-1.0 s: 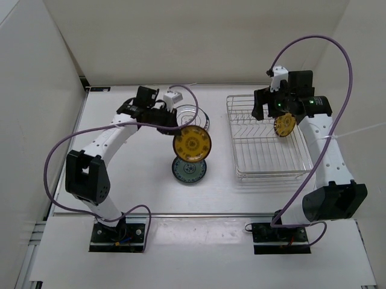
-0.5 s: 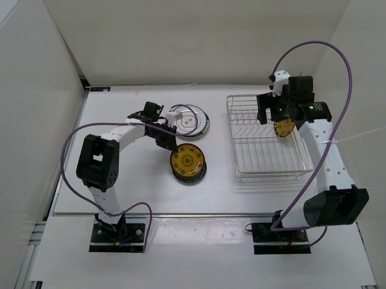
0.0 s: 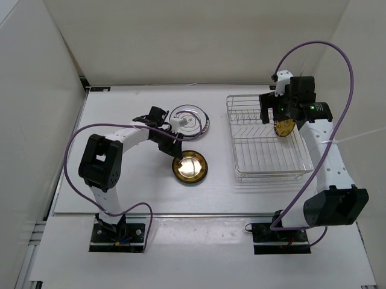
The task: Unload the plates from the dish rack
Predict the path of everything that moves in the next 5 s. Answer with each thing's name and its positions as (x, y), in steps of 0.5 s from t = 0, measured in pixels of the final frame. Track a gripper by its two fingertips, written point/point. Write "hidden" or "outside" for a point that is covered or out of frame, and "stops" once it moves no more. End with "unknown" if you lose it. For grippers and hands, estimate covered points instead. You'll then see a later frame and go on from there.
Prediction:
yellow patterned plate: (285, 122) (285, 122) (285, 122) (284, 121) (285, 120) (294, 112) (271, 105) (239, 119) (232, 123) (222, 131) (192, 151)
robot's left gripper: (176, 155)/(183, 159) (168, 132)/(181, 141) (143, 112)/(161, 118) (141, 112)/(159, 119) (141, 113)/(159, 120) (140, 113)/(158, 119) (158, 107)/(173, 115) (213, 108)/(222, 122) (217, 111)/(222, 117) (216, 115)/(216, 115) (180, 150)/(180, 150)
robot's right gripper: (262, 116)/(283, 111) (278, 120)/(298, 117) (281, 118)/(299, 115) (285, 116)/(294, 115) (297, 117)/(297, 117) (305, 112)/(305, 112) (296, 93)/(296, 93) (255, 111)/(255, 111) (249, 113)/(249, 113) (242, 121)/(256, 112) (254, 122)/(273, 116)

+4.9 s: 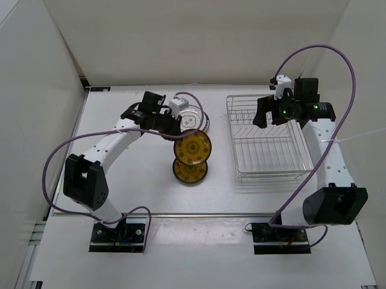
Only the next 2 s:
yellow patterned plate: (192, 147) (189, 165) (190, 169) stops
robot's left gripper: (183, 139)/(183, 139) (180, 156)/(180, 157) (176, 151)/(187, 158) (145, 111)/(163, 118) (77, 123)/(99, 119)
robot's right gripper: (253, 122)/(272, 116) (256, 120)/(276, 114) (256, 123)/(276, 117) (271, 116)/(293, 114) (297, 123)/(320, 127)

